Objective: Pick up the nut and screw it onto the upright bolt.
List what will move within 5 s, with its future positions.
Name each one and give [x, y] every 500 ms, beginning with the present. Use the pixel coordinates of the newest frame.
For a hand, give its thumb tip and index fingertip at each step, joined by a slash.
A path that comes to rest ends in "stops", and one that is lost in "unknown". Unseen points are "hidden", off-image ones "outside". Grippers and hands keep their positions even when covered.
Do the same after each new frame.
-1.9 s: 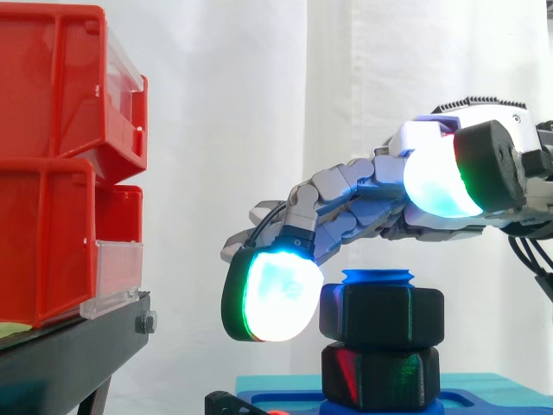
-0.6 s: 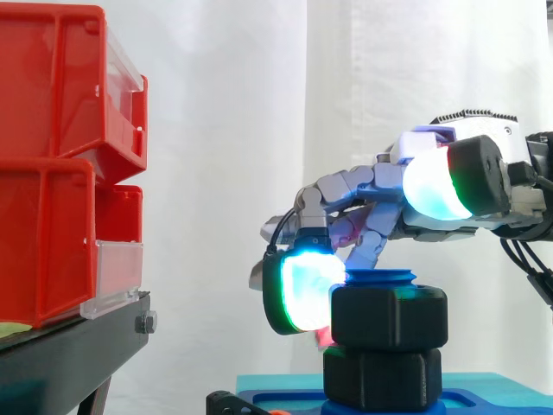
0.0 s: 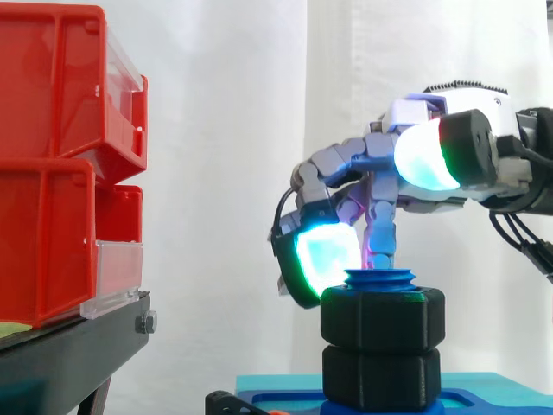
robot hand with glowing fingertips: [426, 163]/[337, 297] [413, 126]/[280, 258] [435, 166]/[264, 296] [436, 171]/[271, 305] [441, 177]/[290, 317] [434, 181]/[312, 314] [428, 186]/[335, 310] [424, 179]/[312, 296] [424, 162]/[274, 260] [440, 154]/[262, 276] [447, 156]/[260, 302]

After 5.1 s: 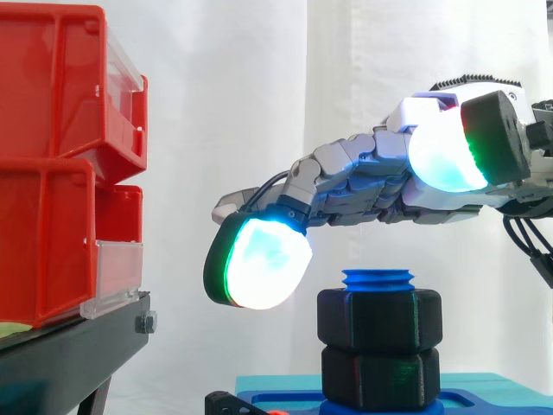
robot hand with glowing fingertips: [447, 157]/[259, 303] [451, 179]/[276, 326] [449, 185]/[287, 326] [445, 187]/[297, 320] [441, 190]/[306, 315] [438, 177]/[318, 297] [429, 107]/[274, 225] [435, 185]/[280, 308] [435, 179]/[273, 305] [432, 188]/[268, 308] [434, 195]/[280, 318]

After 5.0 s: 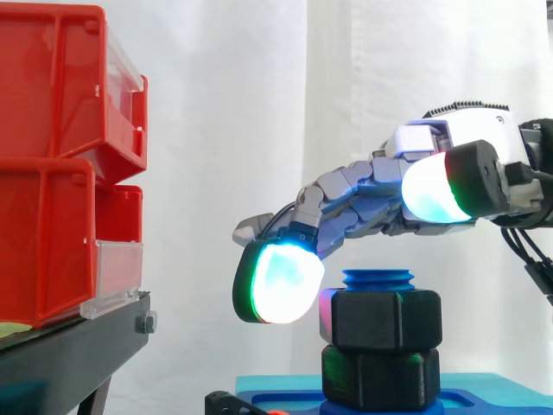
robot hand with glowing fingertips: [434, 195]/[280, 318] [449, 245]/[299, 365] [447, 244]/[312, 365] [444, 237]/[338, 358] [441, 229]/[363, 344] [429, 183]/[347, 304] [427, 149]/[278, 251] [448, 159]/[267, 279] [454, 186]/[267, 309] [451, 190]/[272, 310] [450, 195]/[285, 315]

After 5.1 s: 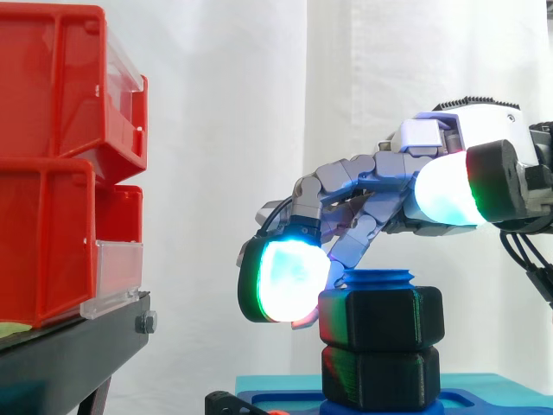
robot hand with glowing fingertips: [450, 195]/[288, 316] [446, 193]/[307, 313] [441, 183]/[323, 301] [437, 171]/[324, 296] [436, 163]/[277, 265] [450, 197]/[271, 306] [461, 209]/[288, 329] [452, 208]/[304, 326] [447, 217]/[322, 324] [449, 223]/[321, 331] [446, 196]/[285, 312]

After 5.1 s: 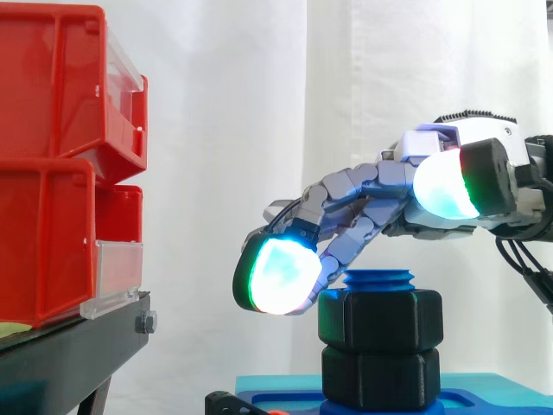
black hex nut: [380, 321] [382, 320] [385, 319] [387, 318] [390, 317] [391, 317] [383, 320] stops
robot hand with glowing fingertips: [446, 190]/[278, 309] [457, 211]/[286, 330] [468, 232]/[293, 351] [479, 252]/[301, 372] [476, 254]/[311, 371] [477, 254]/[313, 371] [456, 184]/[292, 298] [492, 123]/[343, 236] [543, 22]/[429, 96] outside outside

